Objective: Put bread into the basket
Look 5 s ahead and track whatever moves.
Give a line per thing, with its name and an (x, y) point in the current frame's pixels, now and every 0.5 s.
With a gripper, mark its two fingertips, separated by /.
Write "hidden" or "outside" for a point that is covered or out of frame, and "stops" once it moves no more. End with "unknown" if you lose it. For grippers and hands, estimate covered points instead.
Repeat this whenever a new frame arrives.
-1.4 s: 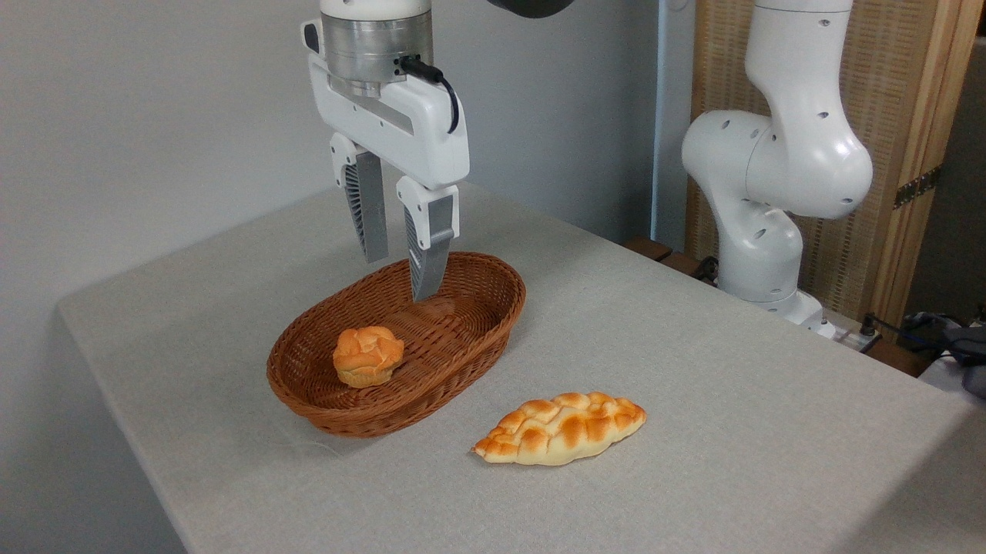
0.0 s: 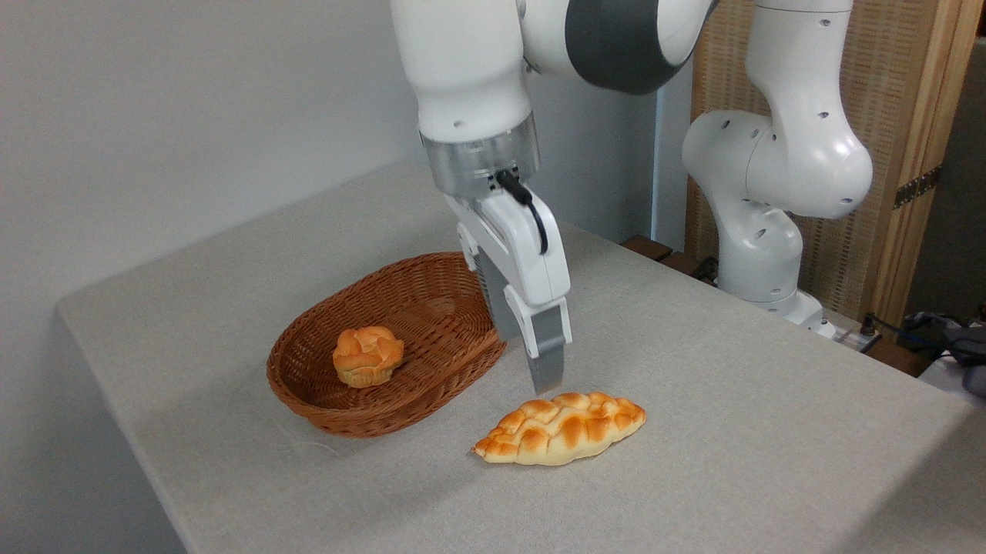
long braided bread loaf: (561, 428) (561, 428) (561, 428) (561, 428) (561, 428) (559, 429) (553, 429) (512, 411) (431, 352) (406, 305) (404, 285)
robot gripper: (549, 389)/(510, 342) (557, 411)/(528, 361) (566, 437)/(542, 385) (572, 454)/(548, 403) (567, 463)/(544, 412) (564, 457)/(547, 422) (556, 449)/(541, 415) (518, 426)/(504, 393) (442, 365)/(426, 335) (418, 315)/(396, 289) (419, 292)/(390, 269)

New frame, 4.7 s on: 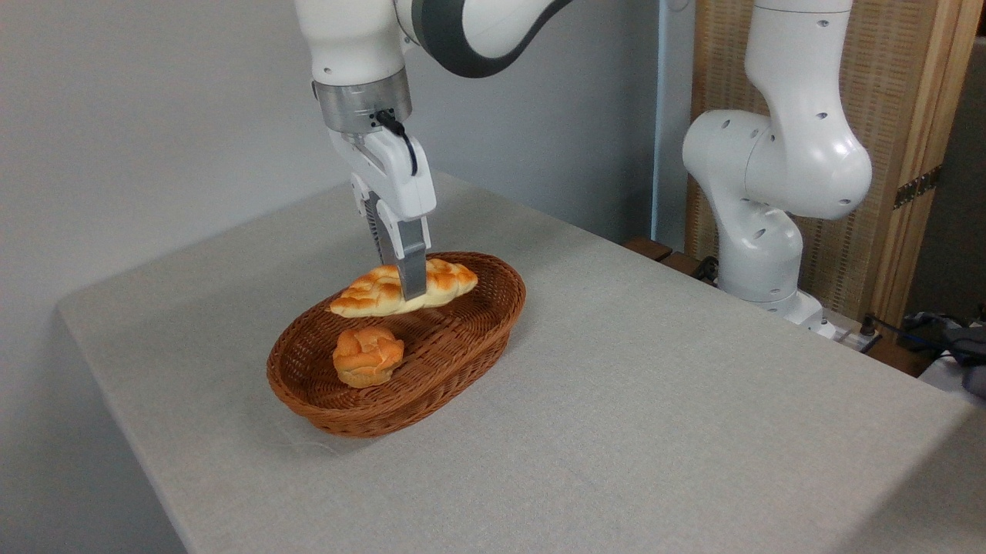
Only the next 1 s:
long braided bread loaf: (402, 288) (412, 301) (434, 343)

